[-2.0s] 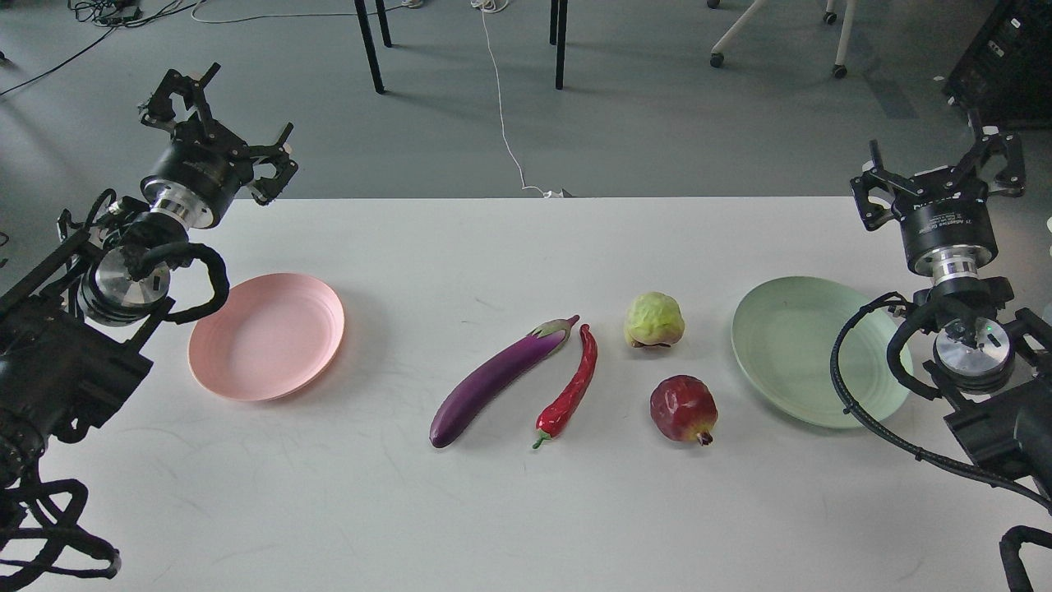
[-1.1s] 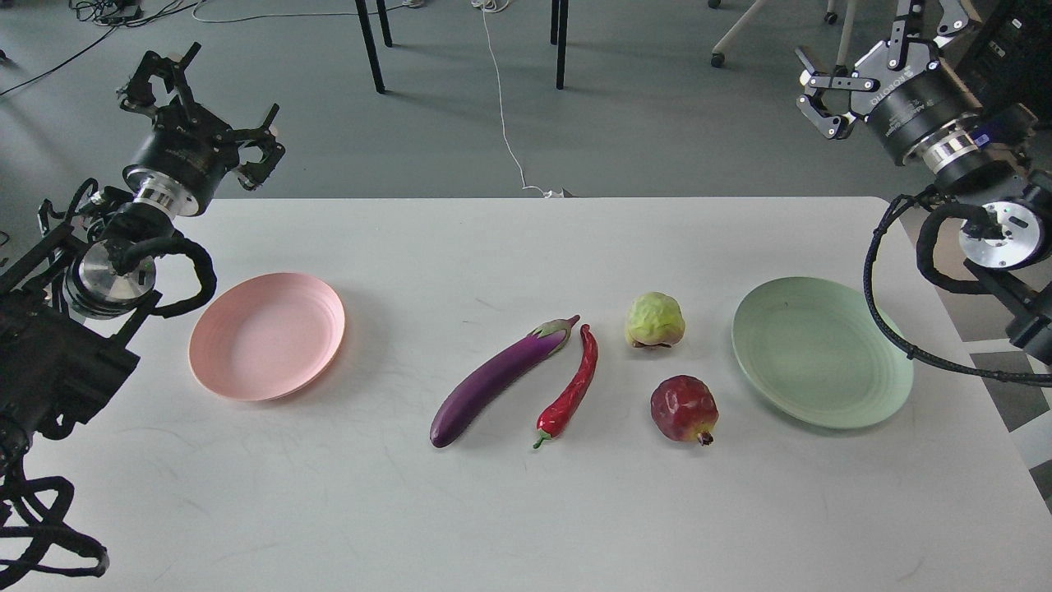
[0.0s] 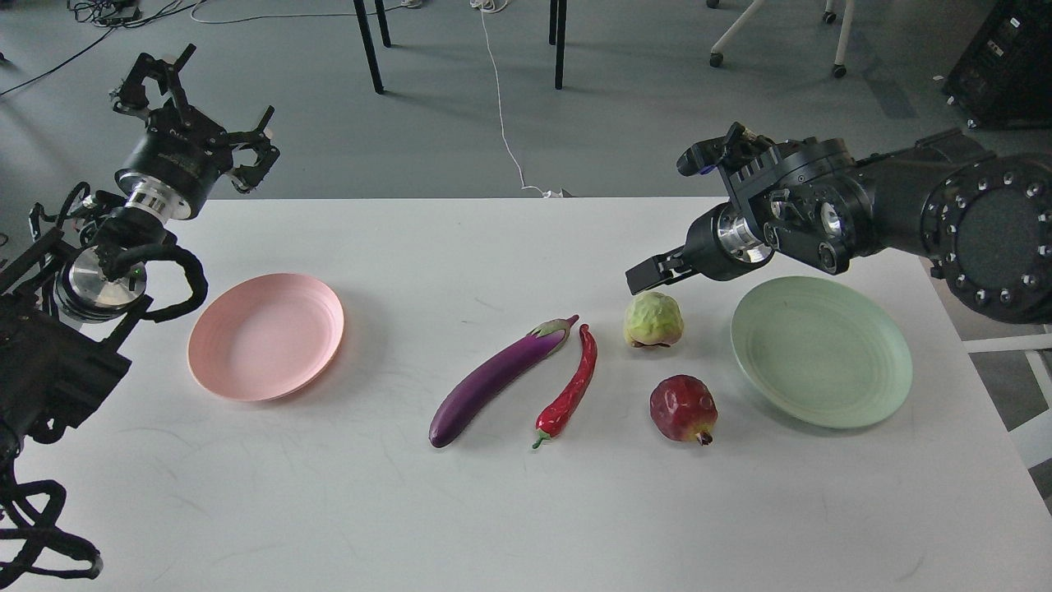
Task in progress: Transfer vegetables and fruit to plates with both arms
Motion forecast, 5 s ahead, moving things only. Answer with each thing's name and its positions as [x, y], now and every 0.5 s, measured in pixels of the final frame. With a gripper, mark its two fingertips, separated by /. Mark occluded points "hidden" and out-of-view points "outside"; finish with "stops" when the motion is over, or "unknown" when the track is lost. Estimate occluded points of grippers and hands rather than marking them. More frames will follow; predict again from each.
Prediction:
yellow-green round fruit: [654, 321] [656, 321] [648, 304] [786, 286] [833, 304] [814, 296] [805, 293] hidden hidden [805, 293] [805, 293]
dark red pomegranate: [684, 409] [684, 409] [684, 409] [684, 409] [684, 409] [684, 409] [684, 409] [686, 408] [678, 387] [767, 349] [819, 371]
robot's left gripper: [188, 50]/[261, 105] [182, 50]/[256, 105] [169, 52]/[245, 107] [140, 45]/[218, 101] [140, 46]/[219, 102] [129, 41]/[209, 98] [96, 33]/[179, 92] [81, 36]/[165, 95] [82, 38]/[166, 96] [84, 41]/[168, 99] [91, 43]/[174, 101]
robot's right gripper: [644, 287]/[699, 270] [643, 314]/[695, 299] [638, 317]/[669, 307] [777, 295]/[813, 287] [815, 314]/[873, 304] [742, 282]/[798, 261] [637, 378]/[687, 346] [670, 419]/[716, 388] [662, 394]/[688, 375] [749, 350]/[781, 334] [794, 373]/[848, 354]

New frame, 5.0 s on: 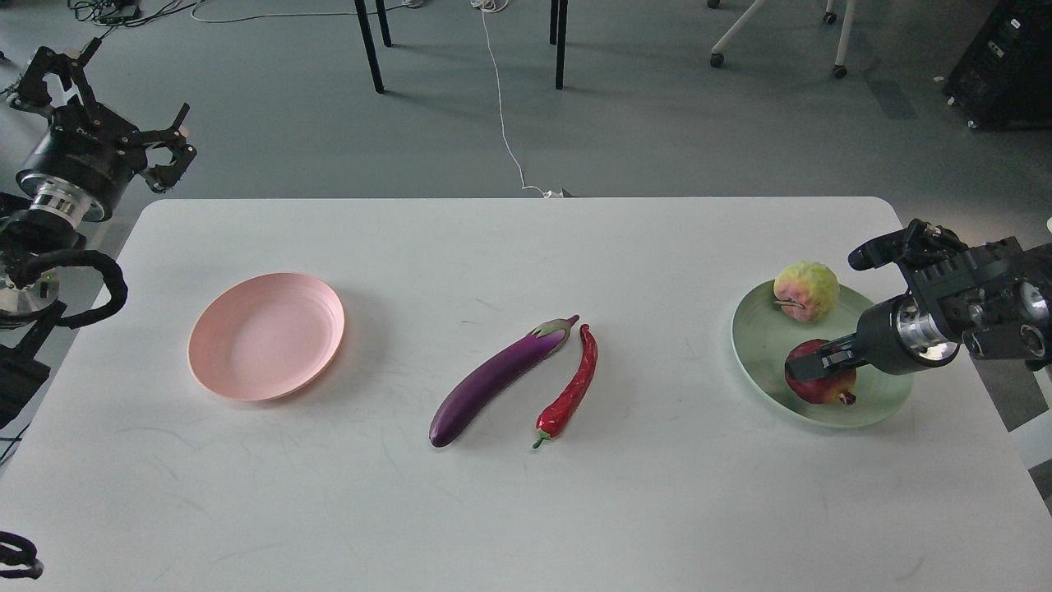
purple eggplant: [496, 378] [496, 378] [496, 378] [496, 378] [496, 378] [497, 379] [482, 376] [332, 315] [249, 326] stops
robot's left gripper: [91, 43]/[174, 101] [92, 9]/[174, 74] outside/[251, 25] [398, 78]/[372, 121] [522, 337]/[479, 287] [529, 358]/[495, 317] [510, 370]/[503, 361] [357, 292]/[346, 284] [273, 317]/[229, 303] [310, 234]/[261, 214] [549, 343]/[520, 301]
robot's right gripper: [794, 373]/[848, 354] [760, 243]/[818, 233] [761, 20]/[793, 63] outside/[846, 7] [1006, 78]/[912, 115] [1022, 130]/[930, 163] [1020, 132]/[928, 166] [1028, 132]/[935, 166] [1027, 128]/[935, 163] [1024, 131]/[932, 166] [1038, 131]/[944, 166]

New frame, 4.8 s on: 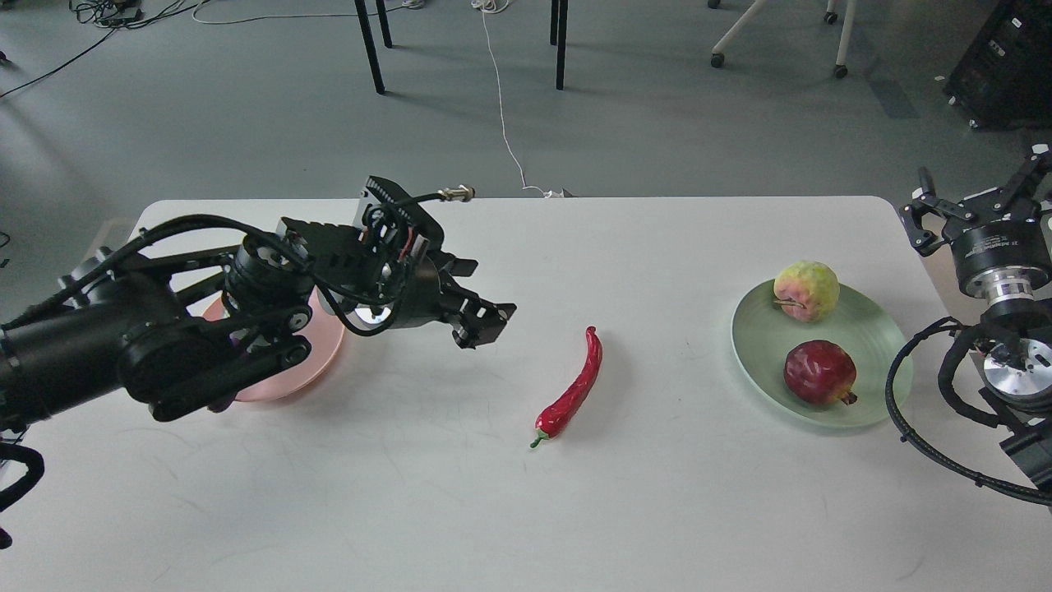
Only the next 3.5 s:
red chili pepper: [570, 390] [570, 390] [570, 390] [469, 361] [310, 320] [286, 338] [291, 347] [291, 347]
robot's left gripper: [500, 291]/[465, 255] [586, 375]/[557, 333] [568, 405]/[558, 389] [500, 322]/[492, 313] [296, 313]/[284, 305] [307, 339]/[253, 310] [279, 71]/[261, 124] [223, 22]/[285, 85]
robot's right gripper: [1025, 131]/[933, 166] [1037, 132]/[944, 167] [1041, 131]/[948, 166] [1044, 135]/[951, 170] outside/[960, 170] outside/[961, 172] outside/[970, 132] [1016, 69]/[922, 107]

